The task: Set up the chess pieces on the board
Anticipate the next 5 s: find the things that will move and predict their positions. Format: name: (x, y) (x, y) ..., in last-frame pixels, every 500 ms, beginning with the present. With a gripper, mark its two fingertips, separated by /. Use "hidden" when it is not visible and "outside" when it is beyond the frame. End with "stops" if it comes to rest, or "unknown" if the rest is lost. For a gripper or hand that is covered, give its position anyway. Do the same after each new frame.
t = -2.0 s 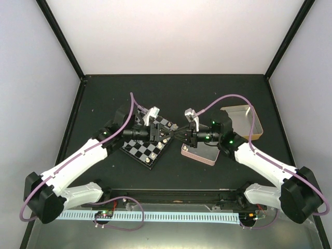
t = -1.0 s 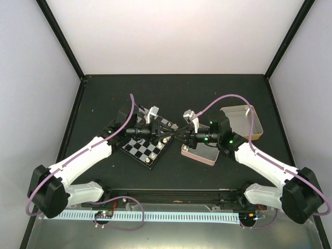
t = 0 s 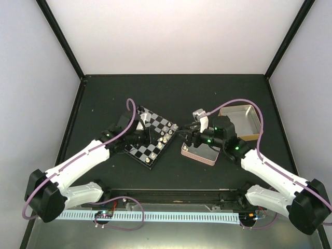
white chess piece: (160, 140) hidden hidden hidden (156, 150) stops
robot's left gripper: (159, 137)/(160, 136) (155, 144)/(157, 145) (156, 147)/(158, 147) (155, 147)/(159, 148) (152, 141)/(159, 143) (148, 136)/(155, 137) stops
robot's right gripper: (177, 133)/(185, 127) (182, 128)/(192, 125) (183, 128)/(193, 125) (183, 128)/(194, 126) (198, 129)/(205, 131) (194, 133)/(198, 136) (190, 132)/(193, 135) (192, 132)/(193, 133) (198, 130)/(198, 130) (202, 131)/(202, 131) (198, 134)/(203, 134)

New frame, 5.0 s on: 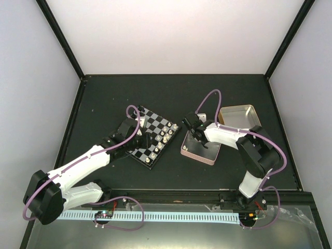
robot's left gripper: (146, 137)/(154, 137) (146, 137)/(153, 138) (145, 136)/(153, 137) (144, 135)/(152, 136) (129, 134)/(139, 132) (123, 139)/(132, 136) (124, 141)/(133, 138) (125, 142)/(133, 139) (129, 146)/(138, 143) (148, 143)/(155, 144) (153, 148)/(157, 149)
robot's right gripper: (198, 135)/(203, 134) (198, 134)/(200, 134) (199, 134)/(200, 134) (198, 133)/(199, 133) (169, 122)/(169, 122) (151, 136)/(151, 136) (152, 141)/(153, 140) (153, 141)/(155, 140) (152, 137)/(156, 135) (176, 131)/(181, 131) (191, 131)/(195, 132)

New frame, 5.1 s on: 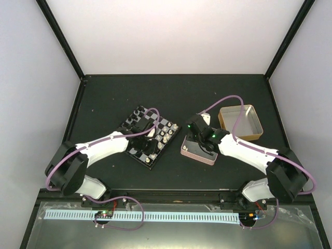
white chess piece: (185, 148) (185, 148) (185, 148) (185, 148) (185, 148) (185, 148) (186, 148) (189, 148) (193, 148) (197, 145) (200, 144)
white chess pawn: hidden hidden hidden hidden hidden hidden (193, 129) (190, 133) (187, 136) stops
robot's left gripper: (153, 149)/(157, 150) (155, 148)/(156, 148) (150, 145)/(152, 146) (145, 146)/(153, 147) (134, 125)/(146, 125) (130, 115)/(145, 116) (136, 106)/(151, 108) (139, 108)/(153, 110) (137, 117)/(151, 119) (137, 125)/(150, 126) (140, 129)/(153, 130)
robot's right gripper: (191, 131)/(195, 132) (191, 131)/(195, 132) (191, 131)/(195, 132) (191, 131)/(195, 132) (199, 133)/(208, 134) (199, 127)/(209, 124) (200, 127)/(205, 125) (213, 135)/(215, 135) (214, 134)/(221, 135) (198, 136)/(207, 137) (194, 139)/(202, 138)

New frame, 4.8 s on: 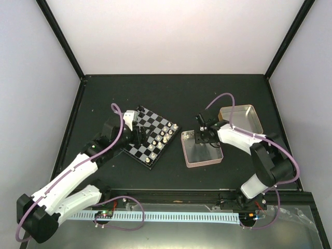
white chess piece: (200, 144) hidden hidden hidden hidden hidden (177, 137) (172, 141) (167, 141) hidden hidden
robot's left gripper: (138, 128)/(151, 129) (140, 130)/(153, 131) (140, 130)/(153, 131) (140, 131)/(153, 132) (140, 131)/(153, 132) (140, 132)/(153, 133) (158, 137)/(167, 137) (170, 141)/(173, 140) (170, 140)/(171, 140) (158, 142)/(159, 142) (155, 147)/(156, 147)
robot's right gripper: (196, 138)/(205, 138) (194, 140)/(201, 139) (196, 143)/(202, 143) (191, 151)/(198, 149) (191, 154)/(198, 151) (195, 152)/(197, 151) (179, 141)/(181, 139) (171, 144)/(172, 142) (169, 146)/(174, 139) (182, 134)/(196, 129) (186, 132)/(201, 130)

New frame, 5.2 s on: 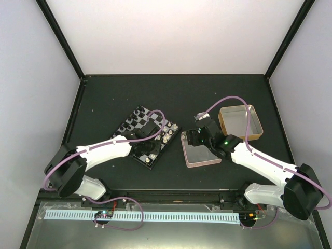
robot's left gripper: (156, 146)/(158, 147) (156, 147)/(158, 147) (154, 148)/(159, 149) (152, 141)/(160, 142) (139, 134)/(149, 134) (136, 133)/(145, 133) (135, 133)/(144, 132) (130, 131)/(140, 130) (122, 133)/(131, 131) (117, 139)/(126, 135) (118, 141)/(127, 138)
robot's right gripper: (186, 133)/(201, 130) (186, 133)/(201, 131) (186, 134)/(201, 132) (190, 137)/(198, 137) (187, 137)/(192, 136) (186, 135)/(189, 134) (188, 133)/(189, 133) (186, 131)/(186, 131) (148, 142)/(149, 142) (145, 153)/(146, 153) (147, 151)/(148, 150)

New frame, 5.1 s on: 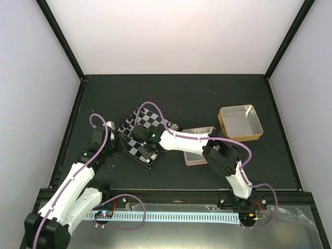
robot's left gripper: (118, 141)/(127, 138) (118, 141)/(127, 137) (118, 141)/(127, 137) (126, 141)/(135, 138) (129, 139)/(137, 136) (129, 139)/(137, 136) (129, 139)/(137, 136) (129, 139)/(137, 136) (129, 139)/(137, 136) (130, 139)/(138, 137) (127, 137)/(135, 134)
robot's right gripper: (147, 150)/(148, 150) (147, 152)/(149, 150) (145, 147)/(149, 144) (183, 129)/(188, 128) (187, 131)/(190, 132) (183, 132)/(188, 133) (183, 132)/(187, 133) (188, 133)/(192, 134) (187, 130)/(189, 130) (189, 132)/(190, 132) (183, 129)/(183, 129)

